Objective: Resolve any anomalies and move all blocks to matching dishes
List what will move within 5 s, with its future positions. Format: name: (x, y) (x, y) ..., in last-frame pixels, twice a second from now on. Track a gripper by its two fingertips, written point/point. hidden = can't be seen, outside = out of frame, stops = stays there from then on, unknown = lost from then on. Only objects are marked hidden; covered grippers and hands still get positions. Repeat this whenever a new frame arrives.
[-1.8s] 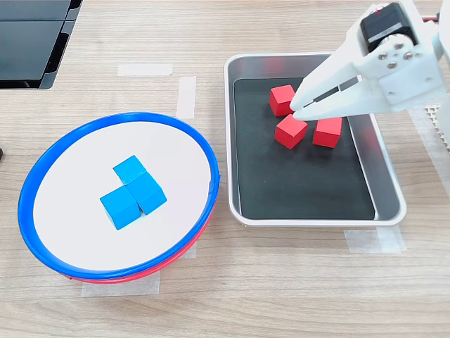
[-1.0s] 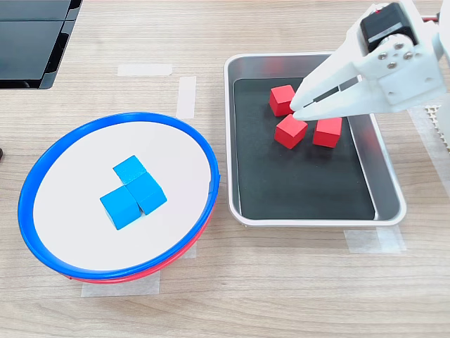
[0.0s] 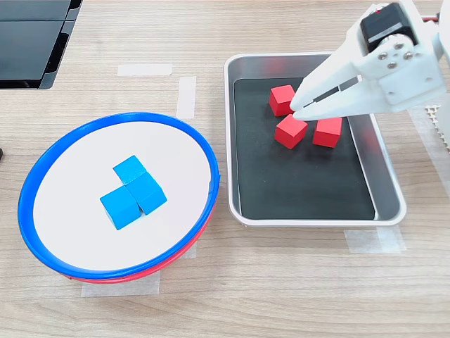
blue-rimmed bowl: (119, 196) (119, 196) (119, 196) (119, 196) (119, 196) (103, 189) (107, 187) (103, 187) (100, 151) (99, 104) (97, 58)
blue cube: (120, 208) (120, 208) (120, 208) (120, 208) (120, 208) (110, 201) (103, 202) (94, 202) (89, 169) (84, 129) (80, 88)
blue cube: (146, 193) (146, 193) (146, 193) (146, 193) (146, 193) (135, 182) (131, 184) (123, 184) (118, 153) (115, 115) (112, 77)
blue cube: (131, 173) (131, 173) (131, 173) (131, 173) (131, 173) (118, 164) (110, 165) (101, 164) (96, 134) (92, 97) (87, 60)
gripper: (303, 96)/(302, 96) (291, 92)/(289, 89) (207, 149)/(196, 149) (221, 154)/(208, 155) (217, 163)/(206, 165) (193, 161)/(182, 162) (193, 170)/(180, 173) (184, 179)/(181, 180) (179, 153)/(178, 153) (172, 124)/(171, 124) (171, 79)/(171, 79)

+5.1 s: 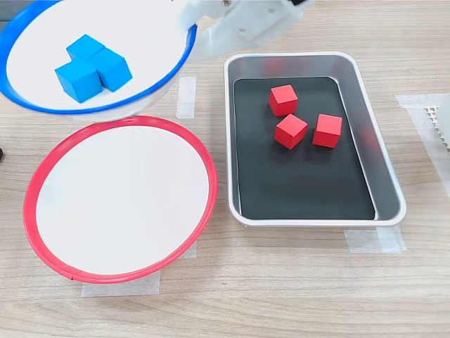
blue-rimmed bowl: (96, 49) (123, 28) (124, 44) (126, 57) (132, 61) (138, 64) stops
blue cube: (79, 80) (109, 52) (111, 67) (113, 81) (118, 84) (121, 86) stops
blue cube: (111, 70) (135, 43) (134, 59) (134, 73) (139, 77) (143, 80) (145, 81) (145, 81) (145, 81) hidden hidden
blue cube: (86, 52) (117, 27) (118, 43) (118, 58) (124, 63) (128, 66) (130, 66) (130, 66) (130, 66) hidden hidden
red cube: (290, 132) (290, 132) (290, 132) (290, 132) (290, 132) (290, 132) (290, 132) (290, 132) (292, 131) (205, 142) (131, 176)
gripper: (170, 59)/(170, 59) (189, 39)/(189, 38) (186, 58)/(186, 58) (179, 62)/(179, 62) (188, 66)/(188, 66) (197, 75)/(186, 72) (242, 60)/(225, 58) (294, 95)/(278, 104) (300, 122)/(287, 133) (267, 116)/(265, 117) (142, 173)/(138, 174)

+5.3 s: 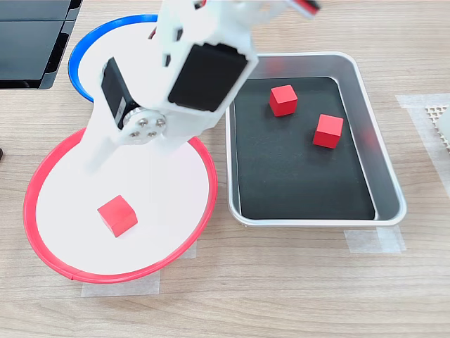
red cube: (283, 101) (283, 101) (283, 101) (283, 101) (197, 129) (139, 177) (137, 196) stops
red cube: (328, 131) (328, 131) (328, 131) (328, 131) (328, 131) (328, 131) (328, 131) (327, 133) (321, 135) (310, 137) (263, 138)
gripper: (145, 168)/(115, 171) (273, 63)/(249, 66) (294, 76)/(273, 83) (289, 100)/(276, 106) (206, 92)/(204, 92) (151, 161)/(123, 165) (298, 88)/(277, 96) (334, 107)/(306, 110) (336, 125)/(310, 127) (319, 136)/(297, 137) (298, 135)/(293, 135)

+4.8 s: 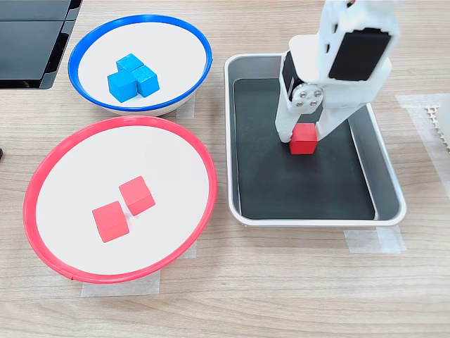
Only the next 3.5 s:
red cube: (137, 196) (137, 196) (136, 209) (135, 218) stops
red cube: (303, 138) (203, 137) (147, 169) (136, 190) stops
gripper: (309, 138)/(294, 139) (230, 105)/(228, 105) (157, 180)/(136, 184) (170, 77)/(170, 77) (288, 78)/(288, 78) (302, 93)/(302, 93) stops

